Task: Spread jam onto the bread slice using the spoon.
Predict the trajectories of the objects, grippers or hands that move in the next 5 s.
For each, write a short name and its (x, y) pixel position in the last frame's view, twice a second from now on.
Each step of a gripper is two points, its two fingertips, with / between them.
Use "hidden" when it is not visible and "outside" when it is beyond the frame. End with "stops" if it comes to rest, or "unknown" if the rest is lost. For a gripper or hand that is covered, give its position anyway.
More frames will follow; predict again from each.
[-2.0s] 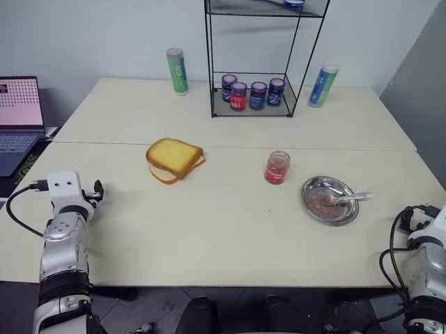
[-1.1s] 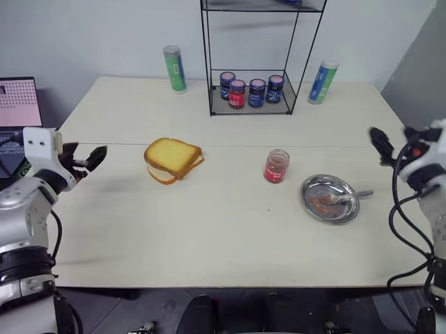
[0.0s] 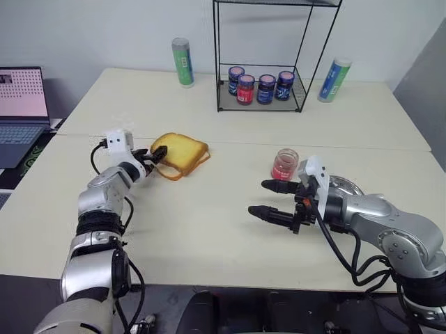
toasted yellow bread slice: (180, 153) (180, 152) (181, 152) (181, 152) (181, 152) (181, 151) (179, 148) (207, 167) (244, 192) (264, 208) (261, 210)
left gripper: (156, 156)/(167, 147) (156, 143)/(163, 139) (151, 133)/(156, 131) (153, 134)/(162, 138) (174, 159)/(189, 171) (179, 157)/(191, 166) (181, 154)/(187, 158) (205, 177)/(210, 178) (236, 207)/(239, 205) (255, 223)/(259, 220) (269, 196)/(278, 211)
right gripper: (248, 209)/(261, 184) (248, 205)/(262, 181) (249, 203)/(263, 179) (254, 201)/(269, 179) (256, 202)/(272, 180) (256, 200)/(273, 179) (257, 198)/(275, 178) (266, 203)/(283, 183) (277, 209)/(294, 189) (292, 211)/(308, 192) (333, 201)/(339, 187)

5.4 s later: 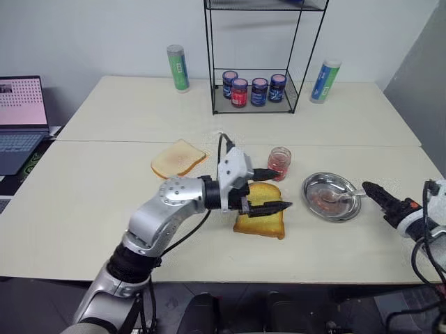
metal spoon: (346, 198) (345, 194) (346, 192) (348, 185) (309, 137) (291, 137) (283, 150) (283, 152) (290, 147) (297, 142) (303, 136)
left gripper: (281, 174)/(293, 204) (270, 172)/(282, 200) (268, 170)/(279, 198) (258, 163)/(269, 190) (237, 154)/(250, 177) (232, 151)/(247, 173) (233, 152)/(248, 174) stops
right gripper: (366, 192)/(363, 183) (359, 183)/(356, 173) (356, 182)/(355, 177) (357, 172)/(356, 168) (310, 120)/(309, 116) (285, 122)/(287, 118) (273, 138)/(275, 134) (277, 141)/(279, 137) (290, 135)/(291, 131) (300, 130)/(301, 126) (311, 126)/(312, 122)

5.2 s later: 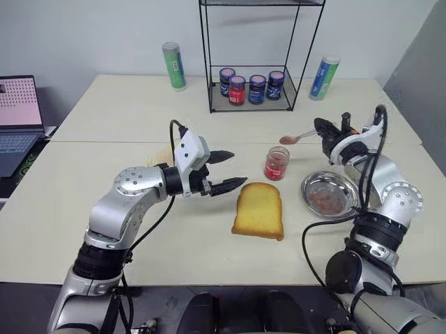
metal spoon: (306, 134) (289, 157) (269, 189) (268, 186) (272, 201) (285, 197) (268, 196) (282, 193) (263, 199) (283, 203) (262, 202)
left gripper: (235, 154)/(248, 178) (232, 176)/(242, 202) (228, 198)/(236, 225) stops
right gripper: (315, 124)/(316, 120) (294, 142)/(295, 137) (264, 171)/(266, 167) (264, 169)/(266, 166) (274, 184)/(275, 181) (288, 180)/(289, 176) (269, 181)/(270, 177) (284, 176)/(285, 172) (263, 182)/(265, 178) (283, 185)/(285, 182) (261, 186)/(263, 182)

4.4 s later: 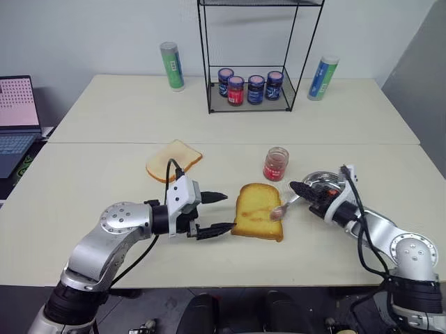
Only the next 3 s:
metal spoon: (289, 203) (257, 200) (283, 210) (271, 182) (326, 170) (355, 191) (352, 195)
left gripper: (228, 197)/(237, 224) (229, 198)/(237, 225) (229, 199)/(237, 226) (229, 196)/(237, 223) (261, 174)/(267, 205) (296, 184)/(302, 214) (295, 189)/(300, 219)
right gripper: (290, 185)/(291, 182) (256, 184)/(258, 180) (282, 193)/(283, 190) (271, 165)/(272, 161) (329, 154)/(330, 150) (359, 178)/(359, 174) (356, 182)/(356, 177)

